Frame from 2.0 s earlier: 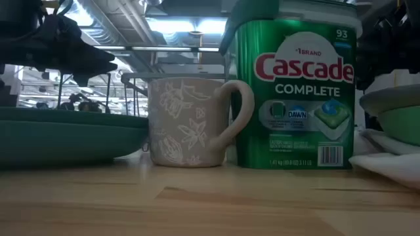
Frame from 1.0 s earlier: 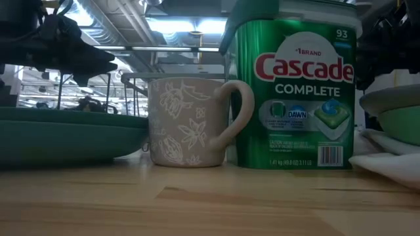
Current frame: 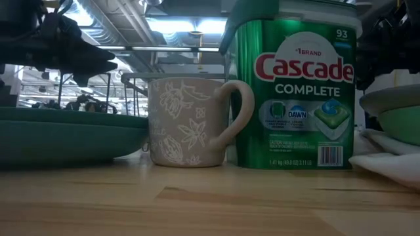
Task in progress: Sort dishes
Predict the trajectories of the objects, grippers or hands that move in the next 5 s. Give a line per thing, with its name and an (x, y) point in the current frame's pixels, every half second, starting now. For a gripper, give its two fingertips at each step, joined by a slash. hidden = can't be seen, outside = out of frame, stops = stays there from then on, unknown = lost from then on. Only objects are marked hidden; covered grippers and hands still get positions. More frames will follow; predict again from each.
robot's left gripper: (117, 67)/(114, 59) (116, 68)/(114, 57) (117, 28)/(110, 15) (122, 48)/(117, 40) (75, 87)/(72, 81) (59, 115)/(57, 113) (62, 131)/(59, 130) (59, 136)/(59, 136) (67, 118)/(67, 118) (66, 100)/(66, 100) (55, 124)/(55, 124)

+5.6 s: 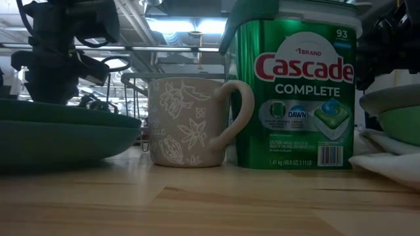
dark green plate: (49, 125) (54, 123) (54, 123) (57, 124) (55, 124) (51, 121) (59, 121) (59, 124) (58, 124) (59, 116) (61, 93)
pale green plate: (48, 142) (53, 141) (53, 141) (55, 141) (53, 141) (50, 141) (57, 139) (58, 142) (57, 141) (58, 133) (59, 111)
beige floral mug: (193, 122) (193, 122) (193, 122) (196, 122) (200, 122) stops
robot's left gripper: (54, 130)/(54, 130) (61, 130)/(59, 130) (60, 130)/(60, 130) (71, 120)/(71, 120) (72, 108)/(72, 108) (56, 94)/(56, 94) (86, 102)/(86, 102) (76, 121)/(76, 121) (72, 128)/(70, 128) (69, 137)/(66, 139) (59, 142)/(58, 142)
robot's right gripper: (336, 41)/(331, 53) (336, 41)/(331, 53) (336, 41)/(331, 53) (336, 40)/(331, 53) (336, 40)/(331, 53) (336, 41)/(331, 53) (341, 20)/(333, 36) (341, 26)/(333, 42) (340, 30)/(333, 46) stops

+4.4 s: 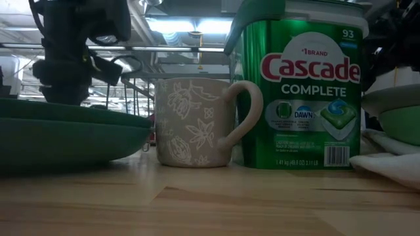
dark green plate: (58, 124) (62, 85) (54, 125) (59, 123) (64, 121) (67, 112) (72, 104) (90, 92) (129, 62) (158, 36) (175, 14)
pale green plate: (57, 141) (61, 103) (53, 142) (58, 140) (62, 139) (65, 131) (65, 134) (64, 141) stops
robot's left gripper: (72, 133)/(69, 134) (62, 143)/(60, 144) (67, 126)/(67, 126) (76, 114)/(76, 114) (83, 113)/(83, 113) (94, 86)/(94, 86) (105, 77)/(105, 77) (111, 70)/(111, 70) (138, 29)/(138, 29) outside outside
robot's right gripper: (340, 30)/(333, 46) (340, 30)/(333, 46) (340, 31)/(333, 47) (340, 36)/(333, 52) (340, 36)/(333, 52) (340, 36)/(333, 52) (340, 37)/(333, 52) (340, 37)/(333, 52) (340, 36)/(333, 52) (340, 14)/(333, 32) outside/(335, 4)

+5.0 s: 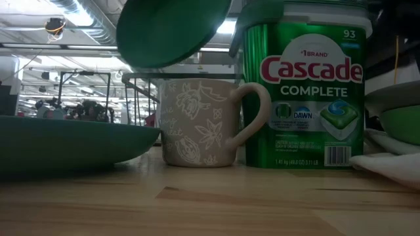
dark green plate: (175, 14) (192, 3) (193, 5) (193, 9) (193, 13) (194, 17) (198, 19) (199, 20) (193, 11) (183, 31) (177, 57)
robot's right gripper: outside/(335, 4) outside outside outside (238, 5)/(239, 5) (235, 9)/(235, 9) outside outside outside outside (192, 17)/(191, 16)

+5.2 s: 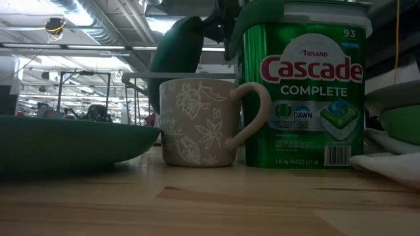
dark green plate: (175, 68) (175, 78) (176, 88) (175, 95) (173, 93) (170, 91) (168, 90) (168, 91) (169, 93) (166, 94) (161, 93)
robot's left gripper: outside outside outside outside outside outside outside outside (151, 10)/(158, 11) stops
robot's right gripper: (192, 21)/(192, 21) (191, 25)/(191, 24) (185, 46)/(185, 46) (187, 54)/(187, 51) (187, 55)/(186, 52) (180, 47)/(180, 44) (179, 44)/(178, 41) (179, 44)/(178, 40) (177, 45)/(176, 34) (174, 38)/(173, 29) (161, 43)/(161, 34)

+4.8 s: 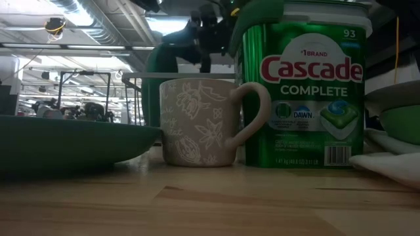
dark green plate: (162, 94) (160, 93) (158, 92) (153, 94) stops
robot's left gripper: (151, 9)/(158, 11) (151, 9)/(158, 10) (151, 7)/(157, 8) (150, 4)/(156, 4) outside (112, 0)/outside (65, 35)/(69, 31) (25, 99)/(29, 100) (2, 128)/(8, 131) (3, 146)/(6, 146) (14, 117)/(14, 117)
robot's right gripper: (165, 43)/(164, 34) (158, 40)/(158, 31) (156, 41)/(157, 29) (159, 40)/(162, 29) (164, 50)/(166, 38) (188, 26)/(191, 19) (242, 8)/(235, 19) (274, 15)/(263, 31) (267, 12)/(257, 28) (267, 13)/(256, 28) (238, 6)/(232, 18)

